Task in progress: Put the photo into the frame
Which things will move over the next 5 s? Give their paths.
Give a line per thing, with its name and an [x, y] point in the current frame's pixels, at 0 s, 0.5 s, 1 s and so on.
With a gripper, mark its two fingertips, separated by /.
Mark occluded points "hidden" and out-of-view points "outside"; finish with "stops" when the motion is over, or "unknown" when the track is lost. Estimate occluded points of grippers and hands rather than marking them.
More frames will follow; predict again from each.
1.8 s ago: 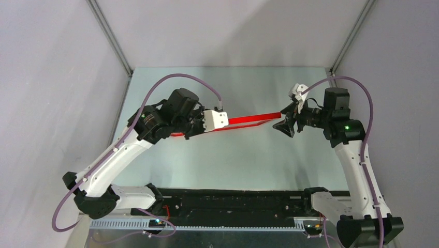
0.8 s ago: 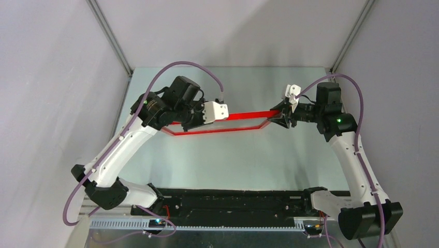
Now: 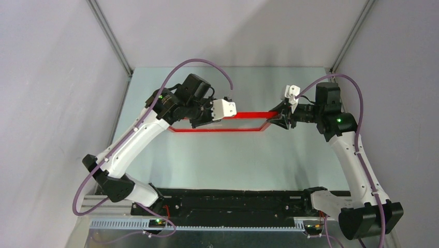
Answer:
red picture frame with sunset photo: [217, 123] [216, 124] [215, 125] [219, 125] [219, 119] [221, 115] [222, 116] [223, 118] [224, 120] stops
robot's left gripper: [207, 116]/[207, 122] [207, 118]/[208, 123] [209, 114]/[211, 118] [217, 109]/[219, 112] [213, 100]/[216, 101] [210, 97]/[214, 97] [204, 99]/[207, 98] [203, 109]/[206, 107] [203, 112]/[206, 110] [203, 116]/[205, 115] [199, 119]/[204, 116]
robot's right gripper: [267, 119]/[269, 112] [268, 120]/[271, 110] [277, 110]/[288, 97] [277, 109]/[288, 98] [274, 106]/[285, 99] [273, 104]/[284, 99] [271, 105]/[281, 102] [262, 112]/[272, 113] [257, 120]/[267, 122] [253, 125]/[261, 128] [252, 125]/[259, 128]

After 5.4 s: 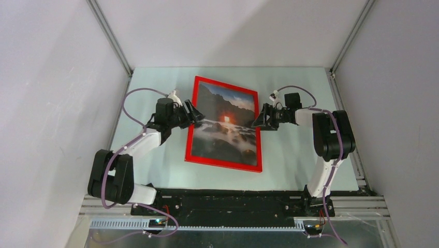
red picture frame with sunset photo: [224, 124] [226, 127] [231, 127] [236, 128] stops
robot's left gripper: [196, 120]/[205, 116] [196, 126]/[207, 121] [199, 127]/[212, 122] [206, 129]/[219, 125] [207, 131]/[220, 128] [205, 131]/[219, 128] [204, 130]/[219, 128] [198, 121]/[214, 119] [182, 112]/[200, 108] [152, 100]/[171, 93] [127, 112]/[146, 100]
robot's right gripper: [252, 126]/[259, 129] [253, 126]/[260, 129] [257, 125]/[264, 129] [264, 124]/[272, 127] [266, 124]/[273, 128] [266, 126]/[274, 129] [266, 127]/[274, 130] [267, 125]/[275, 128] [272, 120]/[285, 123] [290, 109]/[308, 109] [304, 116]/[325, 117]

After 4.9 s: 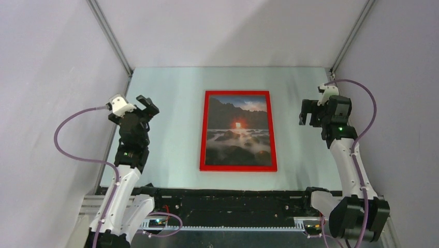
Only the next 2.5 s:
robot's left gripper: [130, 110]/[148, 98] [128, 122]/[149, 115] [136, 126]/[157, 122] [138, 128]/[160, 126] stops
robot's right gripper: [301, 116]/[322, 116] [306, 123]/[328, 123] [307, 126]/[330, 126] [311, 127]/[335, 126] stops

